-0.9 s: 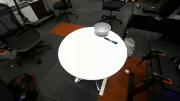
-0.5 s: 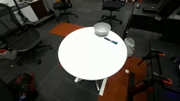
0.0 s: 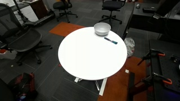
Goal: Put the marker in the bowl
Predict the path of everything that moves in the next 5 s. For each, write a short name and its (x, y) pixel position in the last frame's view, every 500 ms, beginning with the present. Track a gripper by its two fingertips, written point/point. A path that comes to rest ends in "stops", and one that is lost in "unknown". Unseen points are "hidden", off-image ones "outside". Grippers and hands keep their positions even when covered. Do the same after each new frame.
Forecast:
gripper: (158, 10)/(151, 21) (149, 13)/(142, 22) (138, 19)/(132, 26) (133, 24)/(126, 31) (128, 28)/(122, 35) (124, 29)/(118, 35) (120, 32)/(115, 38) (117, 34)/(112, 40) (115, 36)/(110, 42) (114, 40)/(111, 44) (112, 42)/(111, 43)

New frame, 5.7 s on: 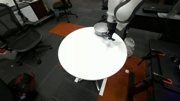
teal marker: (109, 37) (108, 31) (107, 25) (106, 19) (104, 22) (103, 25) (103, 28) (102, 31) stops
gripper: (111, 38)/(110, 39) (111, 30)/(110, 31) (110, 23)/(109, 24) (108, 20)/(107, 21) (106, 23)/(104, 24) (105, 25)/(104, 26) (106, 27)/(103, 28) (107, 23)/(101, 27) (112, 18)/(104, 22) (120, 17)/(113, 21) (127, 16)/(120, 21)

